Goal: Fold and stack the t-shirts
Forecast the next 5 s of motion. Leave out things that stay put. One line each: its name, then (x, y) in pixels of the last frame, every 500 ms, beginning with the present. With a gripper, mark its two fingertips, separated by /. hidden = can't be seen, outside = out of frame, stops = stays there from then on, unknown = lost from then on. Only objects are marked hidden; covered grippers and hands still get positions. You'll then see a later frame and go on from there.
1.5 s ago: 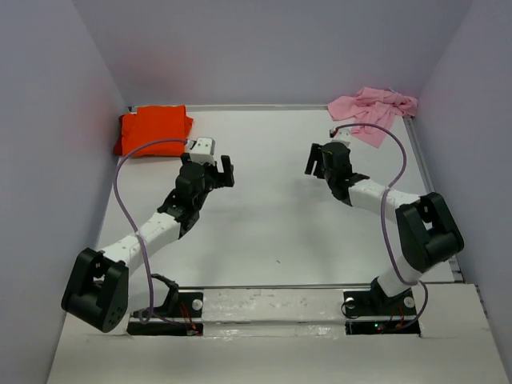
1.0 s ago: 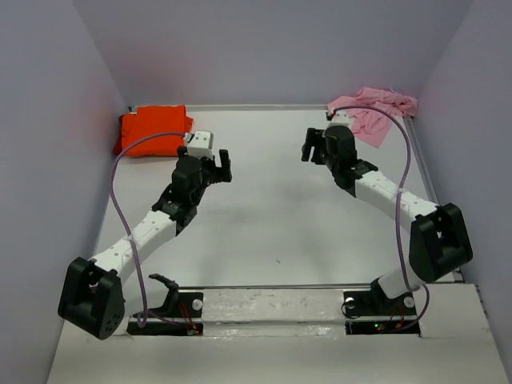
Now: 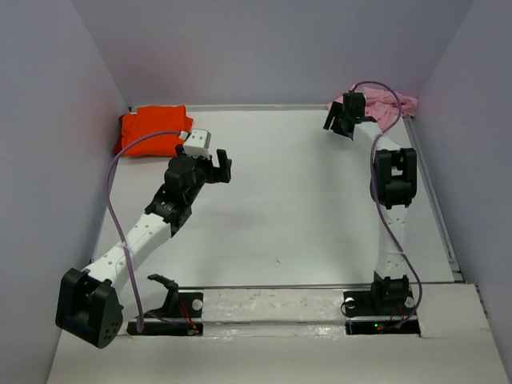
pink t-shirt: (372, 112) (372, 112) (372, 112) (372, 112) (365, 115) (313, 144) (299, 184) (303, 194) stops
robot's right gripper: (329, 126)/(344, 131) (344, 118)/(359, 125) (350, 124)/(364, 132) (357, 130)/(358, 131) (352, 137)/(352, 137) (315, 147)/(315, 147) (323, 204)/(323, 204) (319, 208)/(329, 211) (314, 189)/(325, 191) (311, 161)/(322, 163) (304, 157)/(314, 159)

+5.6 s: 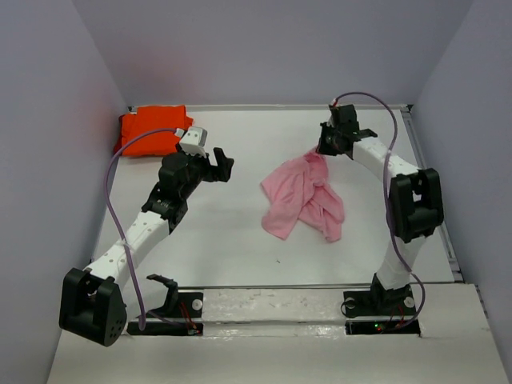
pink t-shirt: (303, 195) (315, 170) (274, 159) (277, 164) (286, 197) (284, 199) (282, 196) stops
robot's right gripper: (316, 150)/(316, 150) (313, 107)/(313, 107) (284, 76)/(284, 76) (314, 70)/(314, 70) (316, 139)/(316, 139) (291, 141)/(291, 141) (270, 155)/(290, 151) (310, 179)/(332, 181) (322, 190)/(342, 199) (324, 176)/(342, 185) (329, 174)/(347, 183)

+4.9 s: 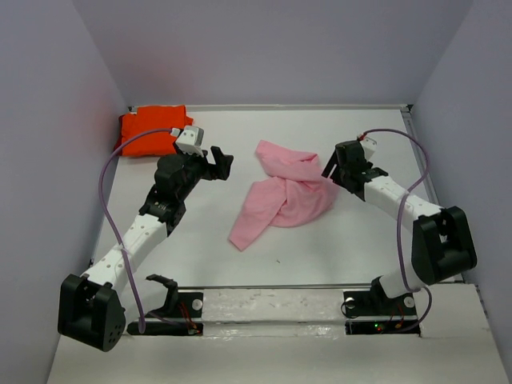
pink t-shirt: (283, 192) (283, 192) (283, 192) (290, 189) (319, 184) (327, 189) (328, 189) (327, 190) (326, 190) (325, 190) (319, 190)
robot's left gripper: (208, 151)/(232, 156) (207, 152)/(231, 157) (207, 150)/(231, 156) (208, 151)/(232, 156) (230, 162)/(248, 167) (290, 224)/(308, 235) (273, 245)/(291, 258) (279, 247)/(297, 261) (292, 246)/(302, 255) (288, 249)/(288, 249) (255, 192)/(255, 192)
robot's right gripper: (329, 171)/(347, 180) (328, 177)/(345, 186) (338, 179)/(338, 179) (341, 156)/(341, 156) (360, 127)/(360, 127) (358, 133)/(358, 133) (357, 135)/(357, 135) (356, 136)/(356, 136) (354, 138)/(354, 138) (354, 138)/(354, 138) (361, 140)/(361, 140)

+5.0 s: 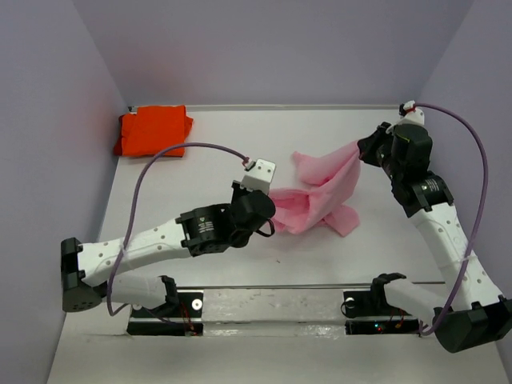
pink t-shirt: (319, 190) (285, 178) (284, 168) (295, 198) (281, 190) (268, 158) (282, 142) (285, 188) (274, 199) (274, 204) (272, 196)
robot's left gripper: (255, 192)/(255, 192) (181, 143)/(181, 143) (145, 119)/(145, 119) (153, 141)/(153, 141) (186, 101)/(186, 101) (189, 102)/(189, 102) (180, 121)/(180, 121) (160, 98)/(160, 98) (195, 70)/(195, 70) (215, 129)/(215, 129) (213, 115)/(213, 115)
robot's right gripper: (361, 140)/(361, 140) (381, 139)/(381, 139) (425, 113)/(425, 113) (444, 140)/(444, 140) (392, 98)/(392, 98) (351, 109)/(351, 109) (405, 118)/(405, 118) (440, 104)/(440, 104) (371, 87)/(371, 87) (341, 141)/(341, 141) (344, 128)/(344, 128)

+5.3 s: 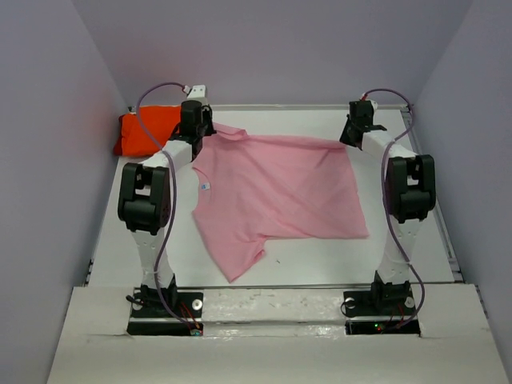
pink t-shirt: (271, 191) (272, 198) (273, 203) (273, 206) (273, 206) (273, 206) (273, 206) (270, 203) (268, 193) stops
robot's left gripper: (210, 122)/(210, 122) (210, 138)/(210, 138) (206, 145)/(206, 145) (212, 170)/(212, 170) (202, 159)/(214, 155) (215, 143)/(226, 140) (223, 158)/(232, 156) (220, 158)/(229, 155) (218, 148)/(227, 145) stops
robot's right gripper: (348, 139)/(348, 139) (354, 144)/(354, 144) (355, 161)/(355, 161) (352, 176)/(352, 176) (342, 168)/(364, 176) (333, 161)/(351, 169) (325, 163)/(342, 171) (321, 155)/(338, 163) (322, 147)/(338, 155) (330, 141)/(348, 148) (331, 166)/(348, 173)

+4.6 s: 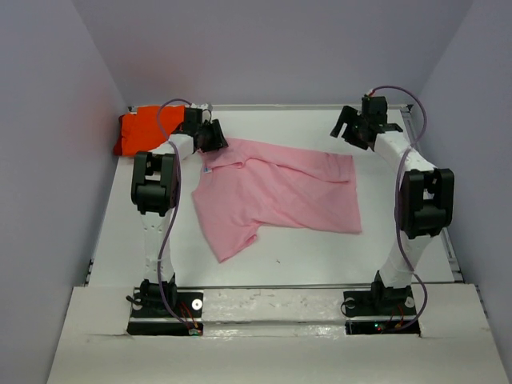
robot's left gripper: (219, 148)/(228, 145) (220, 148)/(229, 145) (221, 148)/(230, 146) (221, 148)/(230, 146) (222, 148)/(230, 146) (222, 148)/(230, 146) (221, 148)/(229, 145) (222, 147)/(228, 146) (219, 149)/(228, 146) (210, 145)/(219, 143) (206, 126)/(218, 123)
robot's right gripper: (331, 135)/(349, 142) (333, 170)/(350, 177) (339, 172)/(351, 177) (341, 180)/(349, 183) (345, 185)/(345, 185) (355, 178)/(355, 178) (361, 177)/(361, 178) (341, 164)/(349, 167) (328, 159)/(337, 163) (332, 149)/(340, 153) (330, 141)/(339, 145)

